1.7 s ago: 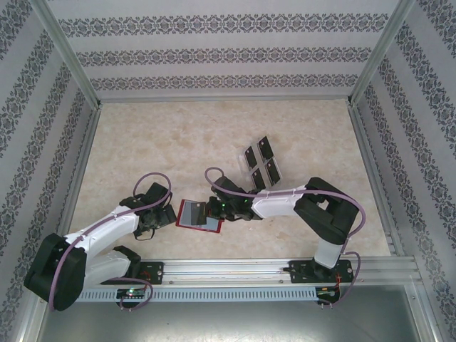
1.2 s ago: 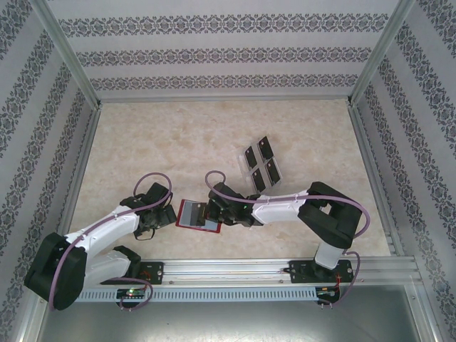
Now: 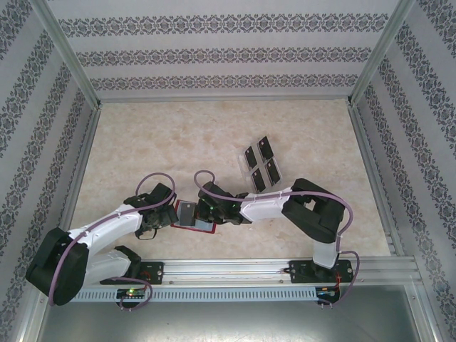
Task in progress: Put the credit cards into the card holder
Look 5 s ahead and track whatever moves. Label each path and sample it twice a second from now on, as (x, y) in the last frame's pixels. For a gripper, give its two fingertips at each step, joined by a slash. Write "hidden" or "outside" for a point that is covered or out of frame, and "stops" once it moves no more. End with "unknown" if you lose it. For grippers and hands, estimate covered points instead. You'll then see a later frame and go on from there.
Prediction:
robot's right gripper: (196, 215)/(196, 215) (193, 216)/(199, 217) (191, 219)/(196, 220) (188, 219)/(193, 220) (193, 219)/(199, 219) (205, 219)/(211, 219) (210, 205)/(216, 206) (204, 209)/(210, 209) (193, 210)/(200, 210) (201, 210)/(207, 210) (207, 213)/(213, 213)

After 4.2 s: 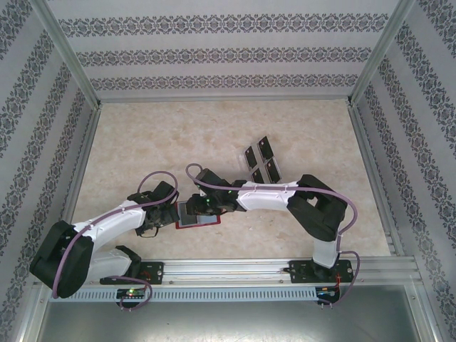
robot's left gripper: (146, 228)/(171, 219) (146, 228)/(171, 219) (146, 228)/(171, 219) (146, 228)/(171, 219) (146, 228)/(170, 219) (146, 228)/(170, 219) (146, 228)/(170, 219) (146, 228)/(170, 219) (145, 228)/(169, 218) (146, 222)/(166, 208) (155, 216)/(174, 203)
robot's right gripper: (189, 210)/(195, 210) (207, 213)/(214, 213) (202, 213)/(209, 213) (191, 215)/(198, 215) (181, 209)/(188, 209) (200, 206)/(209, 207) (209, 213)/(219, 214) (203, 215)/(213, 215) (191, 213)/(201, 213) (179, 218)/(189, 218) (187, 206)/(197, 206)

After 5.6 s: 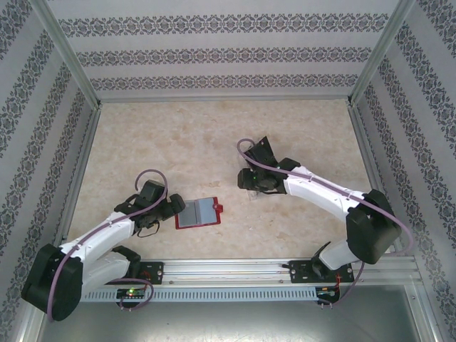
black credit card: (259, 180) (259, 180) (259, 180) (259, 180) (259, 181) (257, 179) (232, 191) (207, 203) (201, 208) stops
robot's left gripper: (159, 217)/(180, 206) (158, 217)/(180, 206) (158, 217)/(180, 206) (158, 217)/(180, 206) (158, 217)/(180, 206) (158, 217)/(180, 206) (158, 217)/(180, 206) (159, 217)/(180, 206) (156, 223)/(178, 216) stops
robot's right gripper: (242, 181)/(253, 182) (259, 176)/(268, 176) (258, 179)/(266, 178) (259, 179)/(264, 179) (260, 178)/(261, 178) (258, 174)/(258, 174) (236, 171)/(236, 171) (208, 203)/(208, 203) (205, 209)/(206, 209) stops

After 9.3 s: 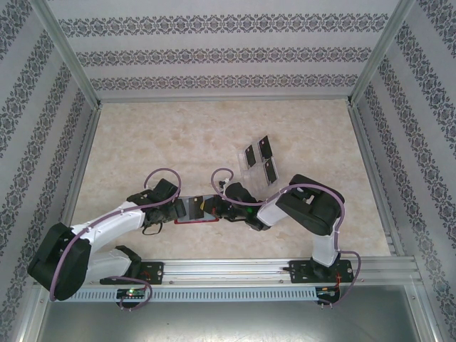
robot's right gripper: (202, 207)/(202, 207) (199, 206)/(206, 209) (200, 210)/(209, 211) (198, 212)/(207, 213) (191, 213)/(200, 213) (194, 212)/(203, 212) (197, 210)/(206, 211) (191, 208)/(200, 208) (190, 210)/(199, 210) (193, 211)/(202, 211) (188, 209)/(197, 210)

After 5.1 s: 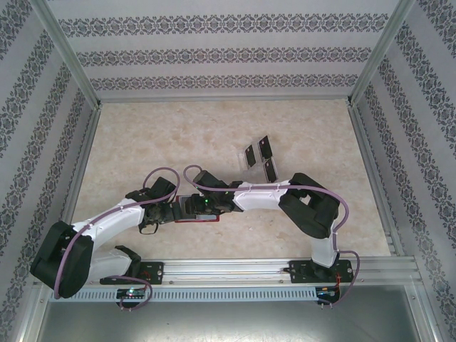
red card holder: (197, 208) (197, 207) (197, 208) (197, 208) (197, 208) (197, 208) (197, 208) (197, 208) (197, 208) (209, 207) (209, 207)
robot's right gripper: (188, 209)/(197, 210) (187, 209)/(196, 209) (195, 207)/(205, 207) (205, 206)/(216, 206) (197, 207)/(208, 205) (196, 209)/(208, 206) (202, 208)/(214, 206) (197, 208)/(209, 205) (200, 209)/(213, 206) (212, 206)/(225, 203) (218, 205)/(231, 203)

